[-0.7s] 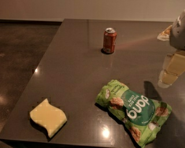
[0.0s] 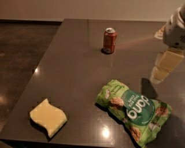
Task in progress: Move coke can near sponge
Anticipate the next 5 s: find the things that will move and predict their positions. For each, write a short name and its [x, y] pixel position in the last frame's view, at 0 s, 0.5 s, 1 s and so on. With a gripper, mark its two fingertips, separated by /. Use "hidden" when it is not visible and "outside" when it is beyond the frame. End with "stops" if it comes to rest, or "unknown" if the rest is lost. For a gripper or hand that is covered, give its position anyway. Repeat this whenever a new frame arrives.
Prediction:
red coke can: [110, 41] [110, 41] [110, 41] [110, 41] [110, 41] [110, 41] [110, 41] [109, 41] [107, 41] [105, 43] [102, 47]
robot gripper with yellow fingers: [154, 82]/[155, 36] [136, 69]/[144, 31] [119, 56]/[134, 25] [111, 49]/[127, 24] [103, 46]/[118, 24] [100, 44]/[113, 24] [98, 42]/[111, 25] [100, 40]/[110, 29] [100, 39]/[108, 31] [98, 42]/[106, 32] [95, 47]/[102, 36]

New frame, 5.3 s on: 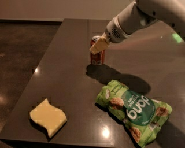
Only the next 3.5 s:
red coke can: [98, 51] [90, 55] [83, 61] [77, 69] [71, 77] [68, 82] stops
robot gripper with yellow fingers: [91, 52]/[98, 40] [84, 57]/[90, 44] [78, 65]/[83, 49] [73, 74]/[77, 55] [67, 83]/[71, 62] [64, 89]/[66, 67] [63, 90]/[65, 68] [62, 90]/[64, 67]

